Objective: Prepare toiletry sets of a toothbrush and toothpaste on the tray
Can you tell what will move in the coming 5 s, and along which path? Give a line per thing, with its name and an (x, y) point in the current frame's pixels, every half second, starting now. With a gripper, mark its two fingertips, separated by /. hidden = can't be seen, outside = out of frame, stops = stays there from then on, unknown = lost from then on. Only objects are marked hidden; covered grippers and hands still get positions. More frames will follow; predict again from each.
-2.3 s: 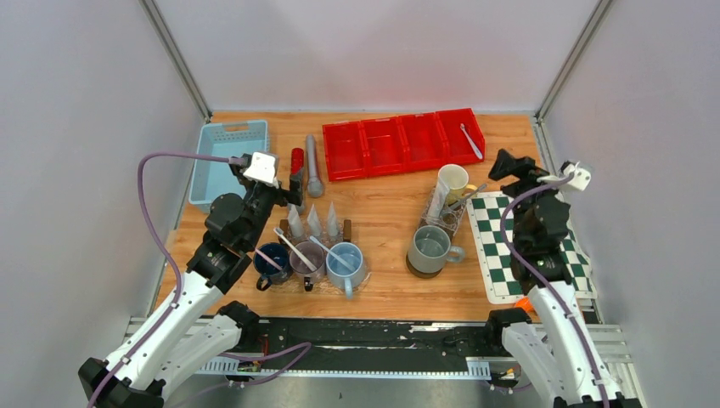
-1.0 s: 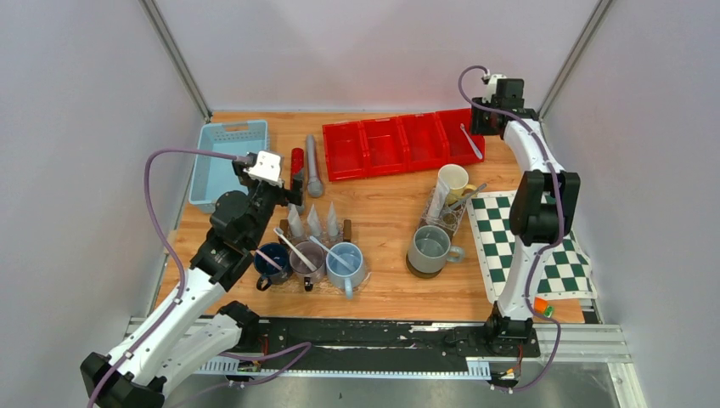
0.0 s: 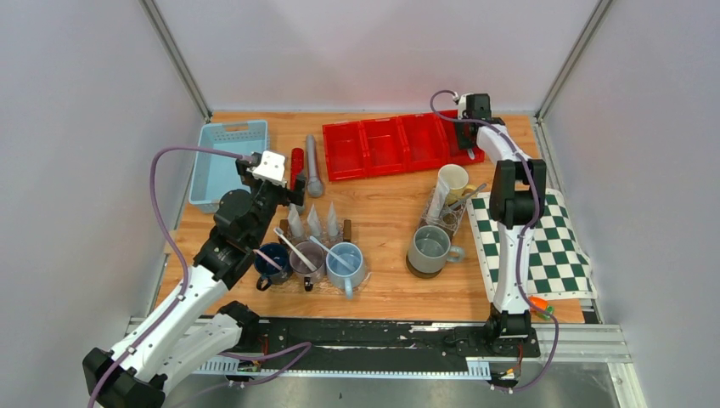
pale blue toothbrush: (466, 143) (467, 138) (472, 116) (457, 112) (432, 124) (417, 135) (405, 135) (401, 137) (395, 143) (392, 156) (396, 172)
robot's left gripper: (268, 157)/(304, 169) (269, 158)/(305, 170) (278, 159)/(312, 172) (304, 151)/(333, 163) (359, 166)/(381, 176) (391, 167)/(407, 173) (401, 172)/(410, 175) (404, 175)/(404, 175) (386, 175)/(386, 175) (373, 185)/(373, 185) (372, 192)/(372, 192)
robot's right gripper: (463, 146)/(469, 145) (460, 147)/(463, 146) (470, 110)/(474, 110) (452, 113)/(455, 114) (423, 129)/(427, 129) (408, 139)/(411, 139) (395, 141)/(398, 141) (392, 143)/(397, 143) (382, 155)/(407, 153) (418, 152)/(448, 148) (424, 163)/(443, 160)

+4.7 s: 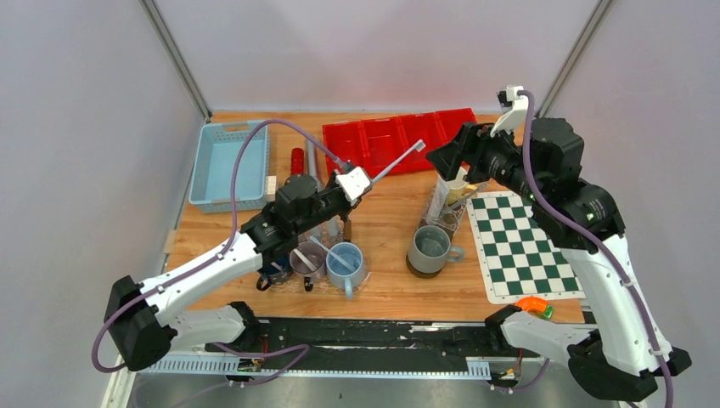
pale blue toothbrush: (394, 165) (397, 179) (398, 183) (419, 191) (453, 205) (471, 220) (467, 220) (461, 220) stops
robot's left gripper: (371, 188)/(371, 188) (372, 194)/(372, 194) (374, 196)/(374, 196) (369, 178)/(379, 206) (339, 148)/(364, 178) (292, 137)/(326, 155) (287, 138)/(322, 154) stops
robot's right gripper: (429, 154)/(455, 151) (424, 165)/(437, 163) (424, 173)/(427, 173) (439, 178)/(442, 178) (478, 205)/(481, 206) (490, 222)/(493, 223) (483, 220)/(486, 221) (476, 222)/(479, 224) (470, 221)/(472, 222) (466, 220)/(475, 225) (467, 212)/(494, 227)

